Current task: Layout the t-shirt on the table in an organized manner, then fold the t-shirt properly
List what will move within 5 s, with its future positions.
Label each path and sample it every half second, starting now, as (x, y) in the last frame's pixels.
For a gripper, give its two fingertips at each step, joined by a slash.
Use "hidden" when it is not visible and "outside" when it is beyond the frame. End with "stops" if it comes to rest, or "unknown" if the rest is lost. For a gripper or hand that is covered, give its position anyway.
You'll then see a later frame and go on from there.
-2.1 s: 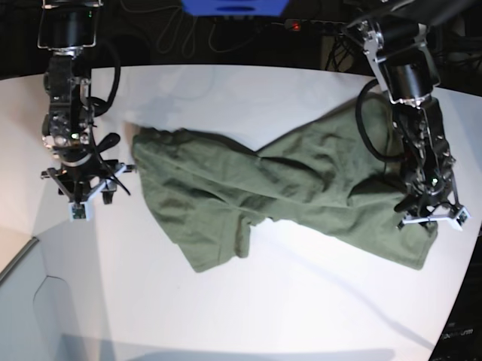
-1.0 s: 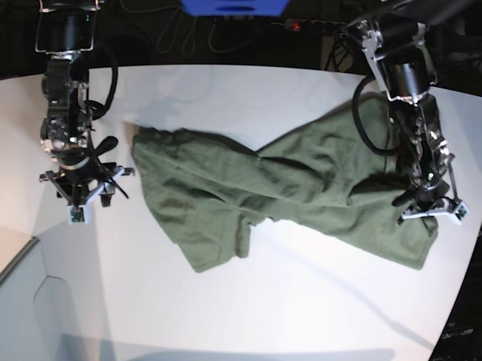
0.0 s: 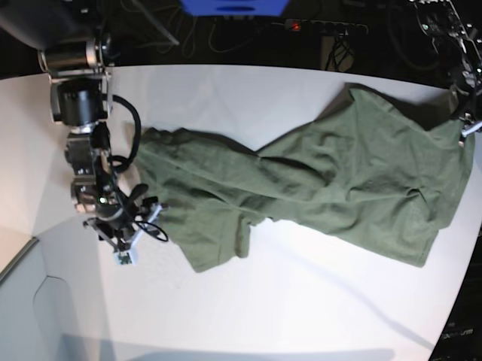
green t-shirt: (315, 179) (315, 179) (309, 184) (297, 190) (297, 190) (297, 190) (297, 190) (303, 190) (316, 188) (322, 188) (322, 189)
robot's left gripper: (478, 127)/(478, 128) (480, 125)/(480, 126) (478, 124)/(478, 125) (464, 127)/(463, 128) (462, 136)/(461, 137) (464, 136)/(464, 137) (463, 133)/(462, 134) (463, 133)/(463, 134) (464, 131)/(463, 132) (468, 127)/(467, 128) (470, 129)/(469, 129)
robot's right gripper: (156, 231)/(132, 235) (171, 217)/(149, 223) (139, 263)/(138, 263) (107, 317)/(106, 317) (99, 266)/(73, 265) (129, 200)/(101, 204) (130, 199)/(104, 201) (127, 232)/(125, 232) (175, 284)/(173, 285) (220, 300)/(195, 311) (202, 240)/(170, 256)

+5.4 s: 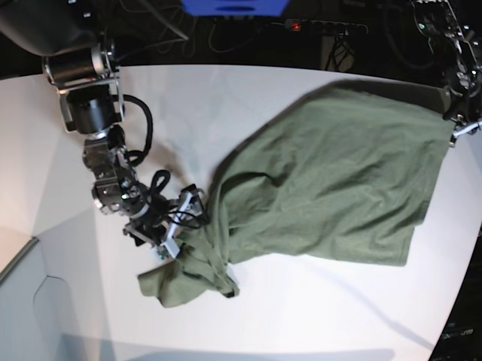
green t-shirt: (322, 189) (322, 189) (322, 189) (323, 192) (324, 196) (323, 195) (315, 203) (300, 206) (290, 210) stops
robot's left gripper: (470, 129)/(470, 130) (470, 129)/(470, 130) (470, 129)/(470, 130) (472, 133)/(472, 134) outside outside outside (469, 131)/(468, 132) (460, 137)/(460, 138) stops
robot's right gripper: (204, 224)/(173, 238) (208, 227)/(194, 234) (190, 236)/(189, 237) (139, 239)/(138, 240) (197, 182)/(178, 192) (229, 200)/(206, 208) (189, 227)/(188, 227) (127, 264)/(127, 264) (156, 266)/(155, 266) (150, 241)/(126, 254) (147, 204)/(123, 211)

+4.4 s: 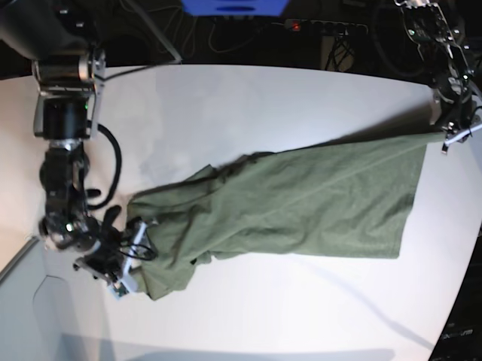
green t-shirt: (290, 211) (290, 211) (290, 211) (275, 195) (261, 181) (260, 185) (257, 183) (256, 180) (256, 180) (251, 172) (261, 174)
robot's left gripper: (460, 137)/(460, 138) (460, 138)/(460, 138) (460, 137)/(460, 138) (459, 137)/(459, 138) (453, 130)/(452, 131) (451, 131)/(451, 131) (445, 132)/(444, 133) (445, 133)/(444, 134) (446, 132)/(445, 133) (446, 131)/(446, 132) outside
robot's right gripper: (154, 254)/(132, 265) (141, 206)/(117, 214) (150, 211)/(138, 214) (98, 189)/(96, 190) (69, 157)/(67, 157) (81, 189)/(80, 190) (63, 159)/(39, 166) (91, 112)/(64, 118) (129, 104)/(106, 110) (107, 88)/(105, 89) (94, 84)/(92, 85)

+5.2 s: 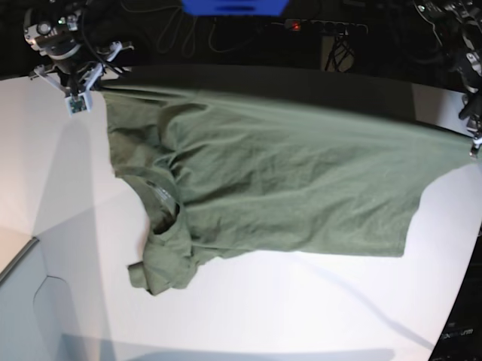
green t-shirt: (265, 176) (271, 170) (271, 170) (271, 170) (271, 170) (271, 170) (261, 176) (253, 175) (252, 175) stops
robot's left gripper: outside outside (478, 122)/(478, 123) (476, 121)/(476, 122) (476, 122)/(476, 123) (476, 122)/(476, 123) (468, 115)/(468, 116) (461, 114)/(461, 115) (461, 109)/(460, 110) (460, 110)/(460, 111) (460, 105)/(459, 106)
robot's right gripper: (94, 85)/(93, 86) (84, 170)/(59, 175) (171, 222)/(147, 231) (198, 230)/(176, 237) (186, 232)/(166, 238) (180, 226)/(179, 226) (109, 252)/(108, 252) (89, 247)/(73, 246) (94, 179)/(63, 183) (116, 116)/(84, 122) (137, 103)/(106, 110)

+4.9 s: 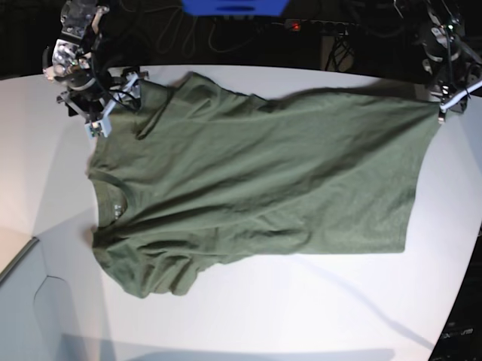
green t-shirt: (252, 175) (238, 166) (230, 161) (228, 158) (212, 178) (193, 201) (188, 207) (188, 207) (188, 207) (190, 207) (190, 201)
robot's left gripper: (460, 107)/(459, 108) (459, 103)/(459, 104) (457, 104)/(457, 105) (467, 114)/(467, 115) outside outside (331, 197)/(313, 210) (239, 170)/(218, 174) (238, 157)/(216, 159) (242, 153)/(224, 149) (283, 130)/(281, 130)
robot's right gripper: (136, 102)/(106, 108) (114, 100)/(112, 100) (80, 58)/(77, 58) (79, 75)/(77, 74) (46, 185)/(43, 184) (30, 239)/(28, 239) (39, 225)/(36, 224) (53, 201)/(50, 201) (54, 206)/(52, 205) stops

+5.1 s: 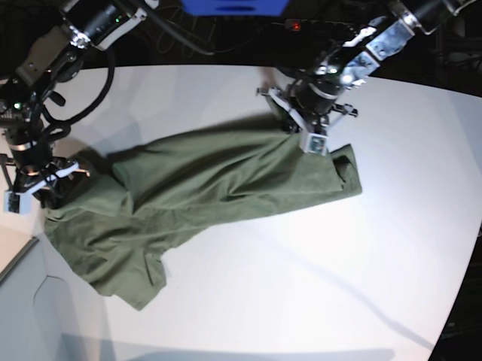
green t-shirt: (190, 199) (211, 217) (226, 270) (231, 298) (234, 288) (249, 267) (262, 265) (262, 250) stops
robot's left gripper: (293, 130)/(291, 130) (387, 245)/(385, 245) (441, 348)/(439, 349) outside (475, 353)/(473, 354) (458, 321)/(456, 322) (437, 304)/(435, 306) (443, 274)/(412, 307) (446, 190)/(414, 216) (434, 193)/(402, 214) (434, 187)/(402, 208)
robot's right gripper: (55, 205)/(53, 204) (39, 209)/(36, 208) (35, 298)/(31, 297) (14, 359)/(10, 359) outside outside outside (146, 355)/(113, 354) (137, 285)/(103, 287) (95, 256)/(86, 256) (115, 223)/(76, 225)

